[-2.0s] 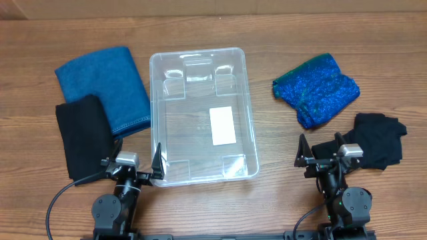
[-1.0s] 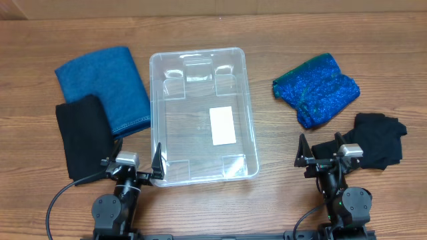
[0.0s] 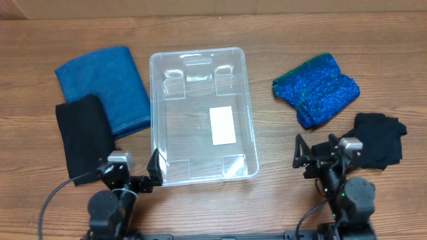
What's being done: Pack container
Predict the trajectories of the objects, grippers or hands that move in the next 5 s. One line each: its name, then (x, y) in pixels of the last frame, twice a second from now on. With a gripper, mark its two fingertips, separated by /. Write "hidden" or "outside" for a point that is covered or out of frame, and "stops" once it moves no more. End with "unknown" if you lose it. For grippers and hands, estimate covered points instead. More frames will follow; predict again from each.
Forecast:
clear plastic bin: (203, 116) (203, 116) (204, 116) (207, 115) (209, 114) (211, 113) (213, 113) (219, 115) (222, 115) (226, 116) (227, 117)
robot's left gripper: (122, 150)/(156, 149) (101, 152)/(141, 144) (124, 142)/(124, 142) stops
robot's right gripper: (298, 137)/(329, 136) (293, 100)/(327, 102) (235, 95)/(235, 95) (247, 87)/(247, 87) (257, 80)/(257, 80) (245, 128)/(245, 128) (253, 150)/(254, 150) (265, 134)/(265, 134) (257, 128)/(258, 128) (300, 139)/(300, 139) (284, 149)/(284, 149)

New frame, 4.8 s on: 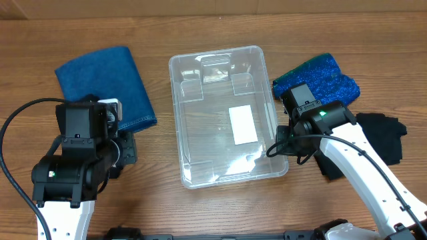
blue sequined cloth: (316, 90) (316, 90) (316, 90) (316, 90) (295, 89) (258, 86) (232, 91) (225, 105) (223, 108) stops
robot's left gripper: (121, 142)/(127, 141) (116, 143)/(132, 140) (114, 143)/(134, 140) stops
robot's right gripper: (287, 149)/(287, 149) (284, 114)/(314, 120) (325, 96)/(346, 119) (321, 103)/(339, 126) (321, 106)/(324, 111) (323, 57)/(325, 58) (223, 99)/(224, 98) (226, 99)/(252, 82) (299, 135)/(302, 135) (293, 132)/(302, 133) (351, 150)/(364, 181)

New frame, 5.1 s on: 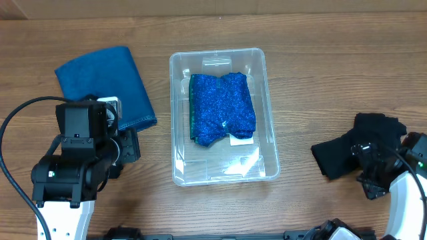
narrow folded black cloth: (346, 153) (340, 153) (321, 99) (216, 151) (221, 157) stops
small black cloth: (378, 141) (378, 141) (378, 141) (378, 141) (378, 141) (378, 141) (378, 141) (372, 135) (364, 127) (328, 99) (291, 117)
robot's right gripper: (352, 151)/(363, 182) (337, 160)/(337, 161) (295, 93)/(296, 92) (229, 159)/(229, 158) (229, 170)/(230, 140) (366, 73)/(408, 92) (387, 138)/(399, 169) (375, 139)/(384, 167) (367, 139)/(367, 140) (299, 77)/(300, 77) (254, 129)/(255, 128)

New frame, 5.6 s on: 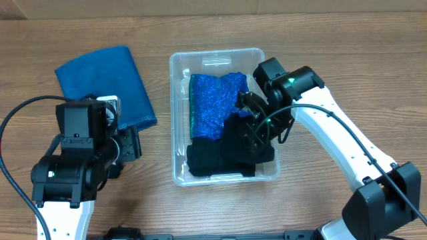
small black cloth: (248, 139) (254, 140) (256, 145) stops
large folded black cloth: (87, 139) (87, 139) (87, 139) (87, 139) (87, 139) (87, 139) (87, 140) (85, 140) (79, 128) (150, 108) (224, 93)
robot's left gripper: (111, 140)/(136, 136) (111, 140)/(136, 136) (111, 140)/(136, 136) (110, 139)/(136, 135) (92, 143)/(131, 131) (47, 153)/(66, 128) (62, 155)/(81, 138) (66, 153)/(79, 139) (72, 141)/(72, 141) (171, 89)/(172, 89) (213, 83)/(214, 82)
robot's right gripper: (246, 146)/(258, 137) (247, 123)/(275, 110) (256, 138)/(256, 138) (255, 132)/(258, 131) (330, 104)/(359, 117) (325, 105)/(356, 119) (323, 107)/(354, 121) stops

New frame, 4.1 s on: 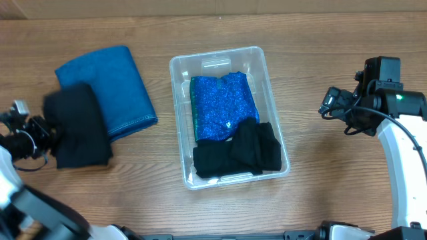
large folded black cloth: (77, 125) (169, 104) (225, 94) (225, 97) (224, 98) (224, 98) (224, 98) (224, 98) (224, 98) hidden hidden
folded blue jeans: (105, 96) (105, 96) (105, 96) (105, 96) (105, 96) (111, 96) (144, 84) (203, 68) (239, 96) (236, 104) (225, 113)
robot's left gripper: (64, 129)/(65, 128) (202, 99)/(203, 99) (212, 86)/(213, 85) (155, 72)/(183, 57) (41, 130)/(61, 102) (77, 109)/(88, 94) (97, 99)/(97, 98) (202, 71)/(204, 71) (246, 75)/(248, 74) (210, 107)/(221, 105) (193, 56)/(196, 56)

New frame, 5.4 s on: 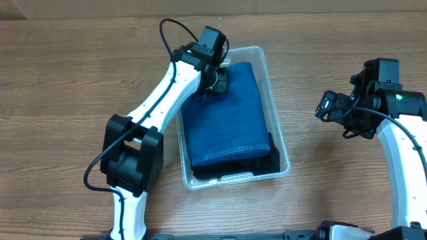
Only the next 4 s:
robot's left gripper: (216, 89)/(216, 89) (111, 55)/(154, 45) (54, 104)/(97, 83) (85, 188)/(124, 171) (86, 188)/(125, 171) (86, 188)/(125, 171) (98, 164)/(135, 155) (106, 143)/(142, 139) (106, 143)/(142, 139)
robot's right gripper: (317, 111)/(350, 125) (315, 84)/(348, 94) (328, 95)/(366, 103) (323, 144)/(360, 151) (316, 137)/(353, 137) (308, 135)/(341, 134) stops

